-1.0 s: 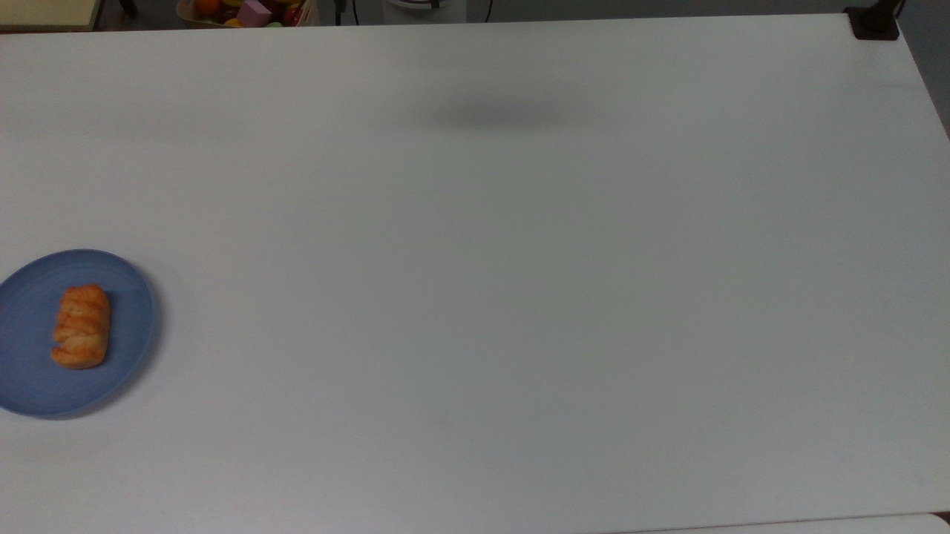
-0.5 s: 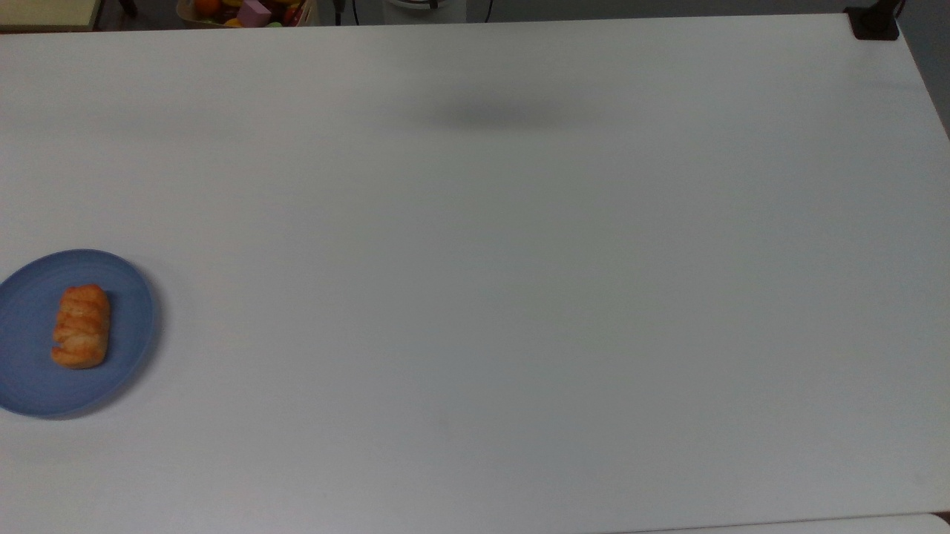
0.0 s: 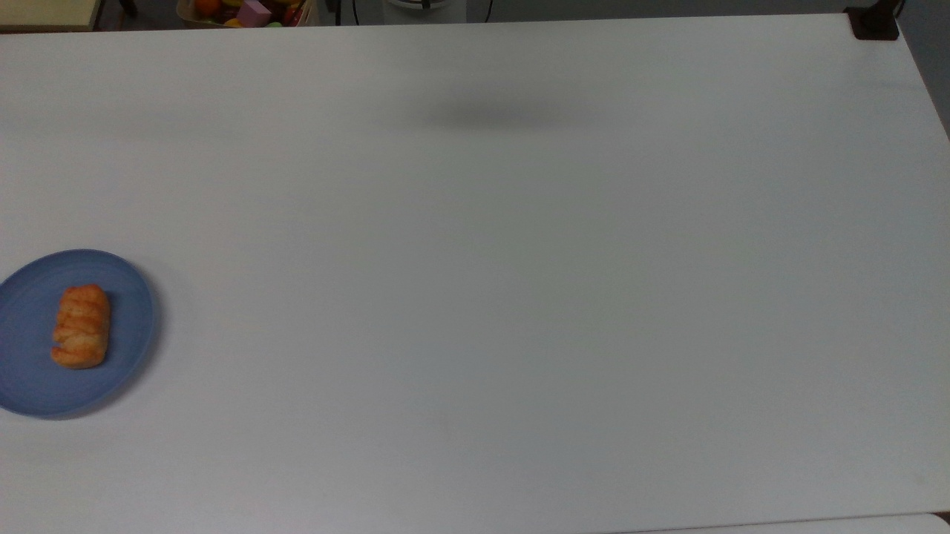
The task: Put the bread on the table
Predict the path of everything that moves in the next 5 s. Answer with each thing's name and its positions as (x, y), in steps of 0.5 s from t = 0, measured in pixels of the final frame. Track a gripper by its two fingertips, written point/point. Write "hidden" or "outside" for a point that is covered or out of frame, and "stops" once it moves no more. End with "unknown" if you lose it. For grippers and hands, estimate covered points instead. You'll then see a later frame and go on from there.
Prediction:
golden bread pastry: (82, 326) (82, 326) (82, 326) (82, 326) (82, 326) (82, 326) (82, 326) (76, 327) (71, 331) (31, 315) (115, 227)
gripper: (333, 10)/(418, 7) (315, 16)/(400, 7) (261, 45)/(344, 35) (116, 84)/(205, 80) (39, 178)/(123, 184) (32, 245)/(107, 255) (40, 288)/(113, 298) (40, 309)/(109, 321) (58, 320)/(91, 326) (21, 308)/(55, 314) (90, 227)/(126, 228)

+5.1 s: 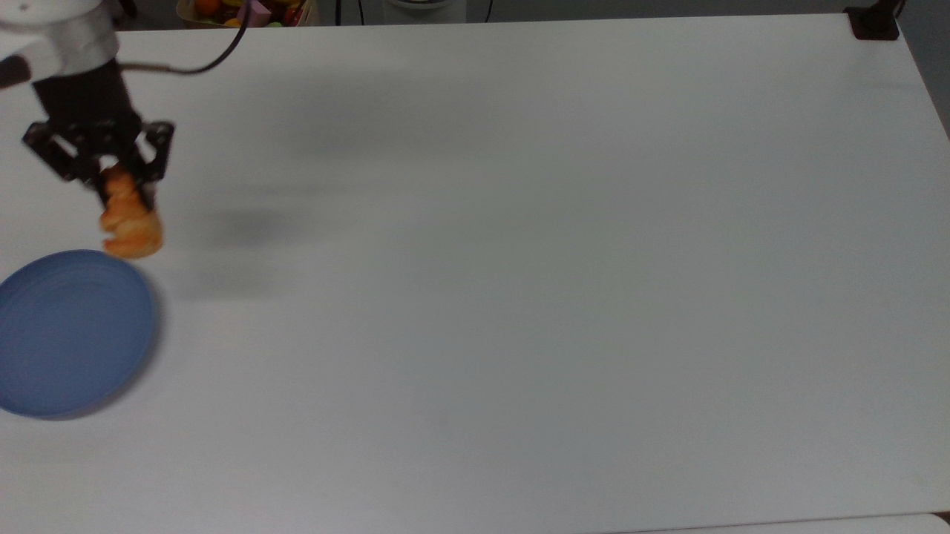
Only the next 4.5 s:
golden bread pastry: (129, 214) (316, 99) (491, 69) (593, 71) (642, 105) (648, 129) (643, 123) stops
gripper: (113, 207)/(148, 207) (284, 77)/(317, 70) (472, 60)/(503, 52) (591, 56)/(617, 47) (624, 96)/(649, 91) (634, 122)/(659, 119) (628, 116)/(675, 111) (617, 86)/(676, 89) (560, 29)/(632, 41) outside/(510, 4)

